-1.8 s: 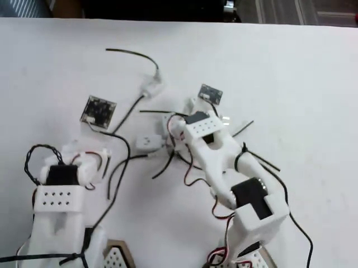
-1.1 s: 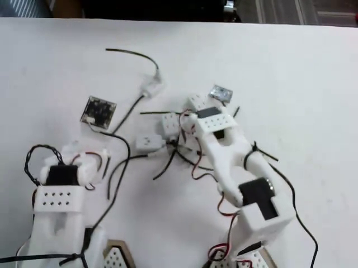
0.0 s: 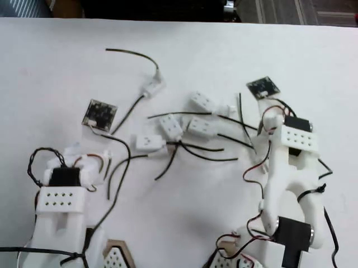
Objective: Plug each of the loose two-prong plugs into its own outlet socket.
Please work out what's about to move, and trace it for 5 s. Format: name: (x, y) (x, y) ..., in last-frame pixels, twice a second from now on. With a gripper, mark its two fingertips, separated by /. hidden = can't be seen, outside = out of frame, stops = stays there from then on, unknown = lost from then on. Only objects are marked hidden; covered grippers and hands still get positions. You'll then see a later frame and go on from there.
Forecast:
white two-prong plug: (261, 161) (255, 155) (253, 154) (251, 152) (251, 151) (258, 152) (263, 157) (262, 155) stops
right gripper: (263, 147)/(270, 146) (256, 157)/(266, 155) (252, 157)/(263, 155) (249, 157)/(259, 155) (247, 157)/(258, 155) (256, 156)/(265, 154) (260, 159)/(269, 157) (258, 157)/(267, 156) (256, 156)/(265, 155) stops

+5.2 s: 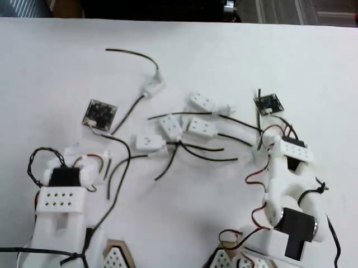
white two-prong plug: (261, 155) hidden (299, 126) (220, 132) (173, 141) (160, 151) (157, 160) (153, 169) (159, 163) (165, 156) (181, 145)
left gripper: (93, 160)/(98, 161) (93, 160)/(98, 161) (93, 160)/(98, 161) (106, 139)/(110, 141) (119, 129)/(124, 132) (127, 128)/(131, 131) (129, 129)/(133, 131) (131, 130)/(135, 132) (129, 129)/(133, 131) (127, 129)/(132, 130) (122, 130)/(127, 132)
right gripper: (257, 156)/(265, 155) (276, 147)/(284, 145) (294, 119)/(302, 121) (214, 128)/(223, 127) (167, 140)/(176, 137) (155, 151)/(163, 147) (151, 161)/(159, 156) (147, 171)/(154, 164) (153, 165)/(161, 159) (159, 158)/(168, 153) (175, 146)/(184, 142)

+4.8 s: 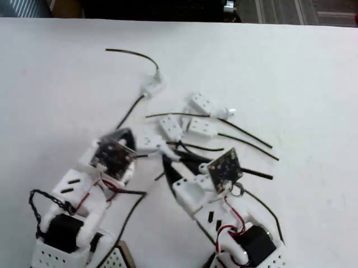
white two-prong plug: (169, 152) (198, 134) (230, 119) stops
white outlet socket: (171, 127) (171, 127) (171, 127) (171, 127) (170, 128) hidden hidden hidden hidden (69, 83) hidden
white two-prong plug: (186, 121) (186, 121) (186, 121) (186, 121) (187, 120) (179, 127) (165, 138) (158, 143) (162, 141) (166, 138) (167, 137)
left gripper: (126, 128)/(130, 129) (116, 133)/(123, 137) (148, 124)/(165, 128) (155, 122)/(177, 127) (161, 125)/(181, 130) (156, 118)/(175, 123) (147, 106)/(164, 112) (133, 103)/(148, 106) (110, 112)/(122, 110) (87, 121)/(97, 114) (80, 116)/(91, 109)
right gripper: (163, 155)/(172, 150) (192, 133)/(201, 131) (225, 117)/(233, 117) stops

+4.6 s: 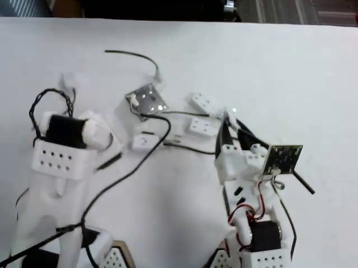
left gripper: (83, 123)/(92, 114) (79, 114)/(91, 108) (75, 105)/(89, 101) (70, 97)/(87, 95) (71, 104)/(83, 104) (69, 100)/(81, 102) (66, 101)/(78, 103) (65, 108)/(77, 110) (66, 117)/(78, 121) (70, 128)/(81, 134) (73, 140)/(84, 147)

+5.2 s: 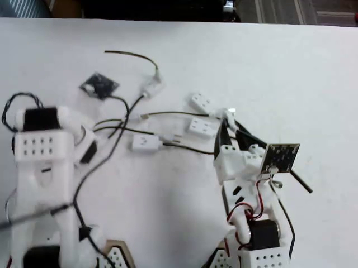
left gripper: (74, 144)/(86, 152) (76, 145)/(85, 151) (78, 145)/(85, 149) (70, 156)/(93, 161) (67, 146)/(88, 157) (79, 144)/(92, 164) (89, 139)/(99, 160) (97, 136)/(106, 157) (100, 138)/(107, 155) (111, 149)/(119, 164) (106, 145)/(119, 157)

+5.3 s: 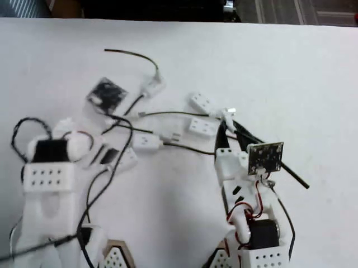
white two-prong plug: (228, 121) hidden hidden hidden hidden hidden hidden hidden hidden (132, 153) (131, 152)
left gripper: (103, 142)/(119, 152) (80, 152)/(100, 154) (56, 161)/(81, 156) (52, 164)/(78, 157) (52, 164)/(78, 158) (53, 165)/(78, 158) (53, 165)/(78, 158) (53, 165)/(78, 158) (53, 165)/(78, 158) (53, 165)/(78, 158) (59, 160)/(86, 156)
right gripper: (223, 120)/(232, 119) (188, 136)/(195, 132) (153, 152)/(158, 145) (141, 155)/(146, 149) (134, 156)/(140, 151) (131, 157)/(137, 152) (130, 157)/(137, 152) (129, 157)/(136, 152) (129, 157)/(137, 152) (131, 156)/(142, 149) (154, 153)/(170, 143)

